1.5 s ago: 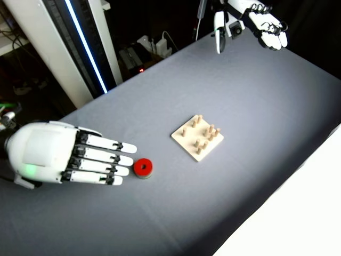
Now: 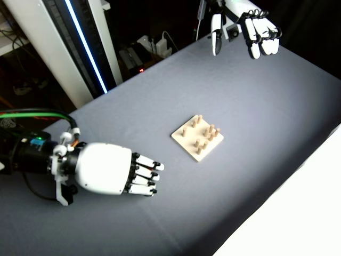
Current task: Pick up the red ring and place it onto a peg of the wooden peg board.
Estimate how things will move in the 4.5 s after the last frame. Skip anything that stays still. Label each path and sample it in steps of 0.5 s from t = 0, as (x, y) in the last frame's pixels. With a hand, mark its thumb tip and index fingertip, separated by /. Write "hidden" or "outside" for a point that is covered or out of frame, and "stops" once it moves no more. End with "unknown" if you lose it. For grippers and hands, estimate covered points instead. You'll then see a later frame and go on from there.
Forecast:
red ring: (143, 168) hidden hidden hidden hidden hidden hidden hidden hidden (185, 133)
left robot hand: (129, 162)/(163, 168) (134, 165)/(155, 168) (136, 166)/(151, 169) (143, 157)/(159, 158) (165, 133)/(181, 132) (177, 123)/(193, 121) (179, 125)/(196, 123) (182, 128)/(199, 124) (181, 127)/(199, 123) (180, 126)/(202, 120)
right robot hand: (215, 55)/(256, 58) (217, 55)/(256, 58) (218, 55)/(256, 58) (219, 55)/(257, 57) (225, 51)/(267, 48) (228, 49)/(273, 42) (226, 49)/(272, 43) stops

